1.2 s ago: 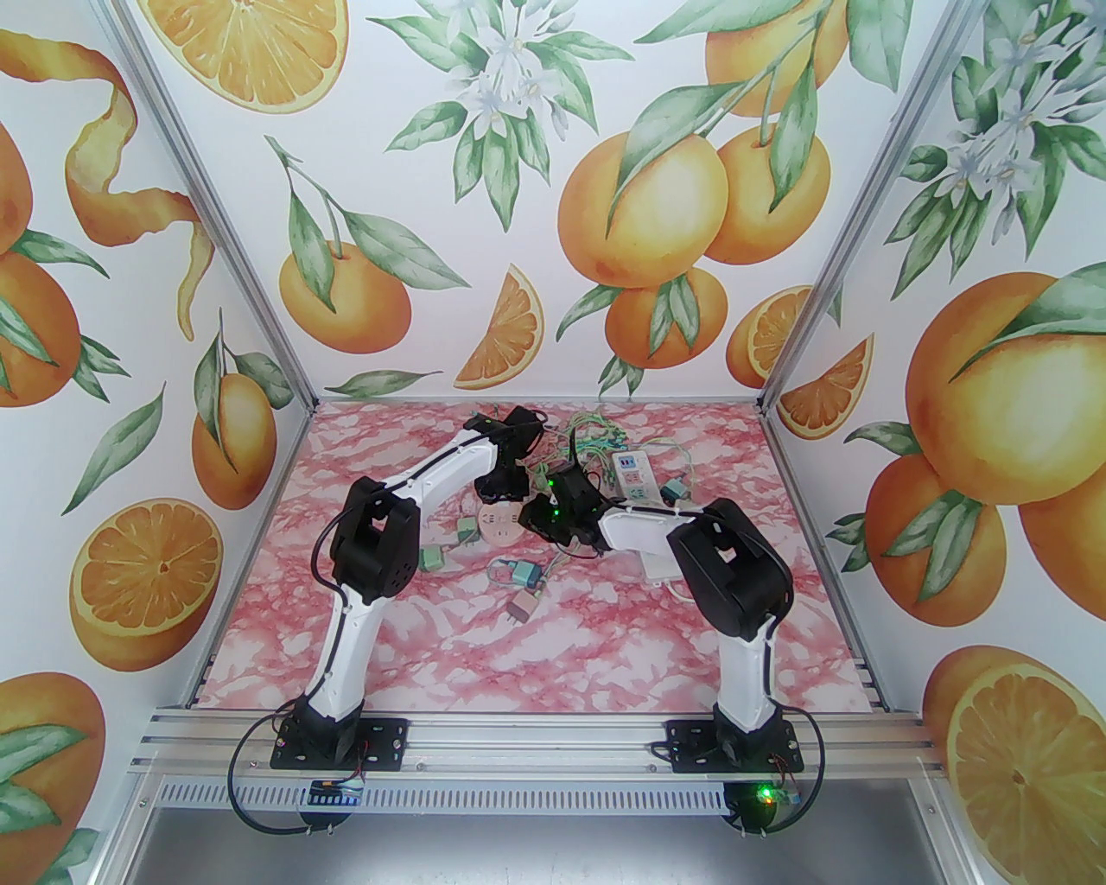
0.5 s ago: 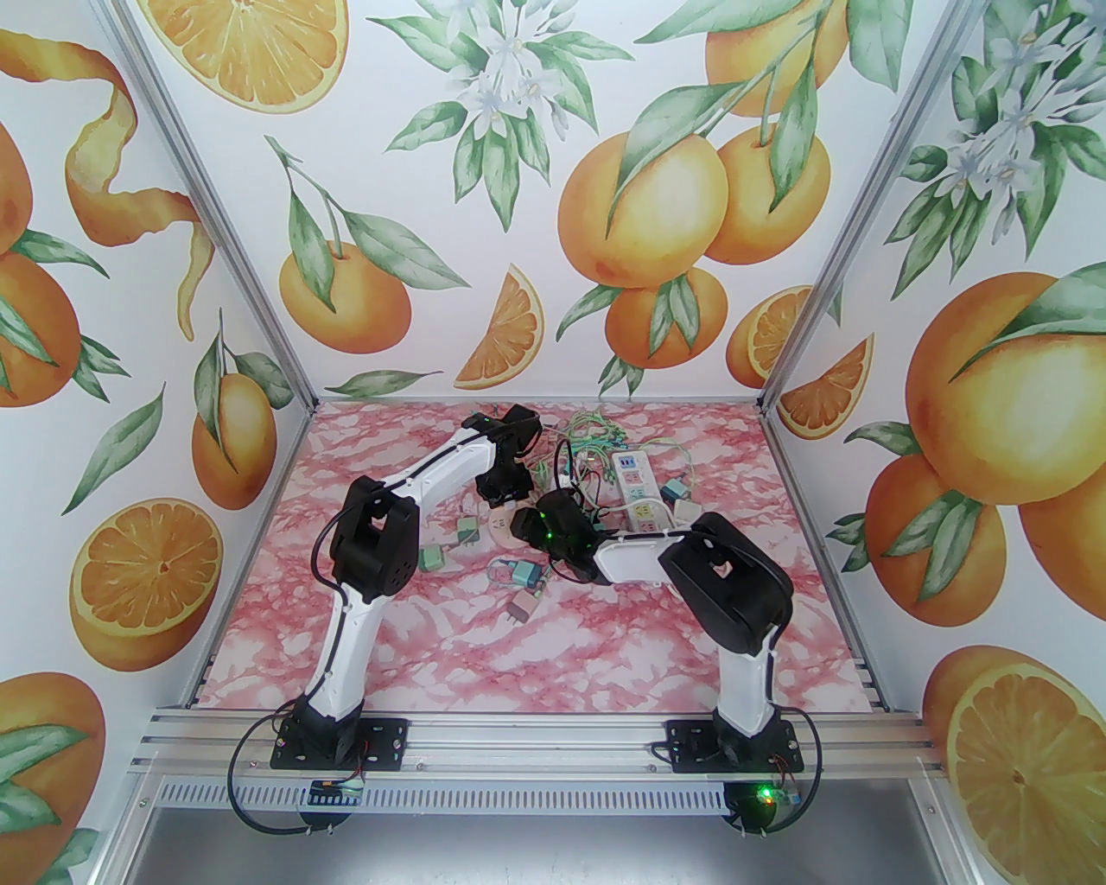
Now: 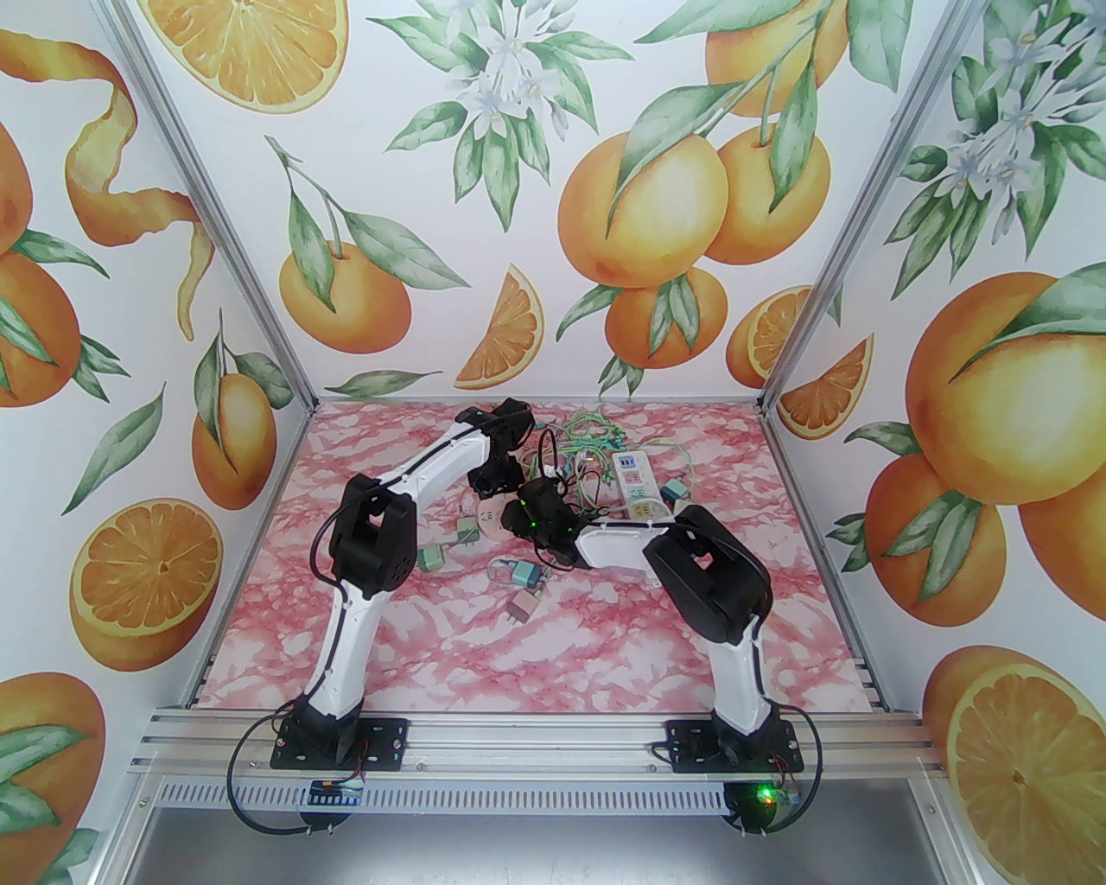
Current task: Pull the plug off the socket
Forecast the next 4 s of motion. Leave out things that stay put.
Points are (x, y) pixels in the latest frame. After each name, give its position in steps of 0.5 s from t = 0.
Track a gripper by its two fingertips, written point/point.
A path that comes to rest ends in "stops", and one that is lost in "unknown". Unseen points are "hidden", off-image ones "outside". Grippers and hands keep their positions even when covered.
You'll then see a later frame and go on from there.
white plug adapter: (493, 500) (496, 484) (457, 476) (429, 475) (418, 482) (406, 488) stops
left gripper: (482, 500)/(503, 496) (486, 486)/(506, 482) (447, 477)/(468, 474) (417, 475)/(440, 472) (402, 484)/(430, 482) (387, 493)/(421, 492) (379, 490)/(399, 478) (354, 500)/(371, 484) (357, 512)/(381, 498)
right gripper: (505, 524)/(510, 510) (505, 524)/(510, 510) (505, 508)/(510, 490) (510, 497)/(515, 478) (522, 496)/(527, 476) (535, 495)/(540, 475) (575, 493)/(580, 471) (697, 529)/(716, 517) (717, 529)/(737, 524)

